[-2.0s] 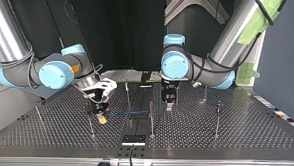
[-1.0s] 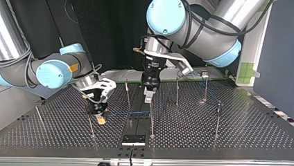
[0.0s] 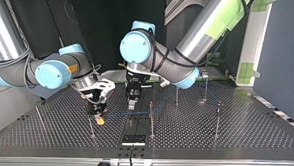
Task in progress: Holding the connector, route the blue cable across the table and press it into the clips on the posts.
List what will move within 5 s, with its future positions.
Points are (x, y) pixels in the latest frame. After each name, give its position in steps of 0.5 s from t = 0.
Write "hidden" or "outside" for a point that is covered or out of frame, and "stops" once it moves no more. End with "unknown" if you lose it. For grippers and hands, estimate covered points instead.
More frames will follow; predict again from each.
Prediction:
blue cable with connector: (170, 95) (170, 95) (170, 95) (170, 95) (170, 95) (170, 94) (170, 92) (170, 90) (168, 88) stops
robot's left gripper: (132, 104) (133, 112) (134, 118) (138, 119) (139, 119) (138, 111) (139, 101) (139, 93) (142, 85) (144, 76) (141, 75)
robot's right gripper: (104, 117) (104, 117) (104, 117) (105, 117) (105, 117) (107, 115) (110, 102) (111, 90) (109, 84) (109, 76) (112, 76)

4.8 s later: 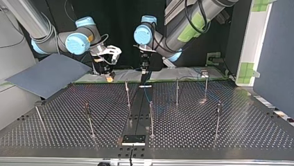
blue cable with connector: (167, 87) (167, 87) (167, 88) (166, 89) (164, 90) (163, 90) stops
robot's left gripper: (143, 73) (138, 79) (138, 84) (138, 87) (141, 95) (140, 91) (139, 84) (130, 73) (117, 69) (119, 72) (112, 79)
robot's right gripper: (111, 77) (111, 77) (110, 78) (108, 81) (103, 87) (100, 89) (99, 89) (96, 89) (97, 89) (95, 89) (94, 89)

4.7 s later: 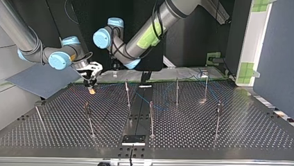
blue cable with connector: (162, 90) (162, 90) (162, 90) (162, 90) (162, 90) (161, 90) (159, 90) (155, 91) (152, 91) (151, 92) (150, 92)
robot's left gripper: (116, 74) (110, 81) (111, 84) (115, 85) (114, 85) (113, 88) (111, 89) (105, 88) (100, 88) (103, 99) (102, 104)
robot's right gripper: (95, 89) (94, 89) (95, 89) (95, 89) (95, 89) (94, 89) (89, 95) (79, 103) (72, 107) (72, 107) (67, 110)

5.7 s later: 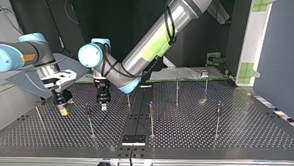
robot's left gripper: (104, 109) (108, 113) (105, 112) (107, 108) (99, 98) (93, 94) (94, 95) (95, 92) (102, 89) (111, 81) (120, 75)
robot's right gripper: (69, 109) (67, 109) stops

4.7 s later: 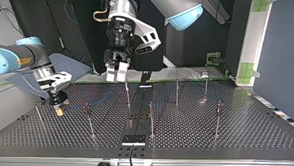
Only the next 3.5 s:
robot's left gripper: (115, 79) (123, 71) (138, 58) (143, 49) (152, 40) (158, 33) stops

